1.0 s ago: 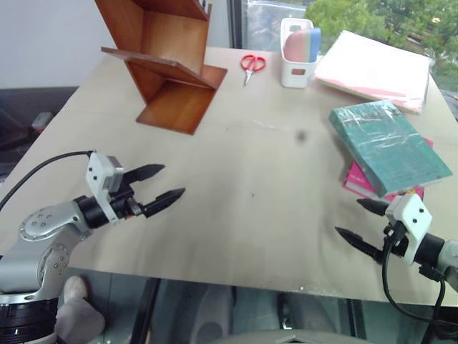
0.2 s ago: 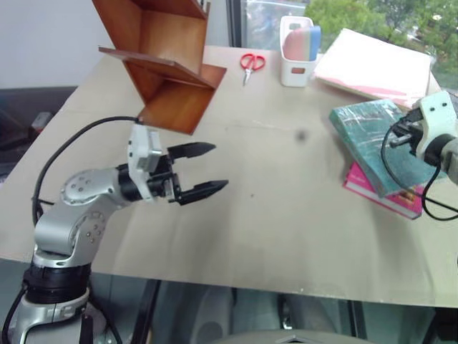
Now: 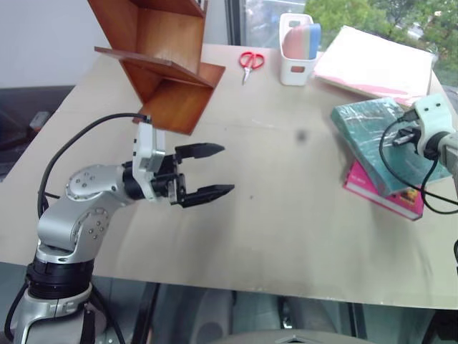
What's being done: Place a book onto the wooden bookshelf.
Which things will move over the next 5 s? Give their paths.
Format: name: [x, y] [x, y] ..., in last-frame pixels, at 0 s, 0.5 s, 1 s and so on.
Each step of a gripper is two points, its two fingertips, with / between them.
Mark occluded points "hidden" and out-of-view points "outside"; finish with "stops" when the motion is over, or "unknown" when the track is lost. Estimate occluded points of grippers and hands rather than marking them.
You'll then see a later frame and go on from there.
teal plastic-wrapped book: [389, 143] [379, 151] [377, 154] [373, 153] [370, 152] [358, 151] [324, 149] [323, 150] [322, 150] [324, 150] [328, 151]
pink book: [390, 166] [388, 166] [390, 165] [387, 164] [384, 162] [375, 160] [343, 154] [342, 155] [341, 156] [343, 156] [346, 158]
left gripper: [225, 148]/[235, 186] [227, 146]/[237, 185] [230, 146]/[240, 185] [231, 146]/[241, 184] [231, 145]/[241, 182] [230, 146]/[241, 182] [228, 148]/[239, 183] [229, 156]/[242, 189] [240, 156]/[254, 166] [284, 149]/[275, 167] [304, 143]/[294, 164]
right gripper: [396, 135]/[399, 130] [389, 142]/[392, 137] [419, 129]/[422, 124] [433, 148]/[436, 143] [426, 154]/[429, 149] [413, 156]/[416, 151] [375, 150]/[377, 136] [392, 154]/[409, 151] [364, 180]/[395, 158] [344, 198]/[374, 170] [339, 209]/[370, 181]

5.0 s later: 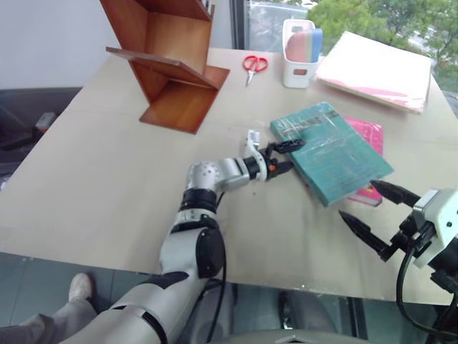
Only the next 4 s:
teal plastic-wrapped book: [328, 151] [328, 151] [324, 149] [262, 55] [208, 17] [139, 47] [140, 48] [147, 50] [150, 52]
pink book: [346, 158] [346, 158] [344, 156] [344, 156] [341, 155] [337, 153] [338, 153] [341, 155] [342, 156]
left gripper: [305, 143]/[295, 164] [312, 147]/[303, 165] [302, 152]/[299, 159] [240, 72]/[237, 77] [192, 16]/[188, 28] [145, 41]/[142, 57] [131, 29]/[138, 70] [191, 50]/[206, 98] [238, 112]/[258, 142]
right gripper: [339, 210]/[370, 181] [342, 217]/[373, 187] [341, 209]/[372, 179] [323, 173]/[351, 143] [323, 150]/[351, 122] [318, 128]/[348, 93] [314, 137]/[339, 98] [317, 157]/[338, 121] [323, 181]/[343, 151]

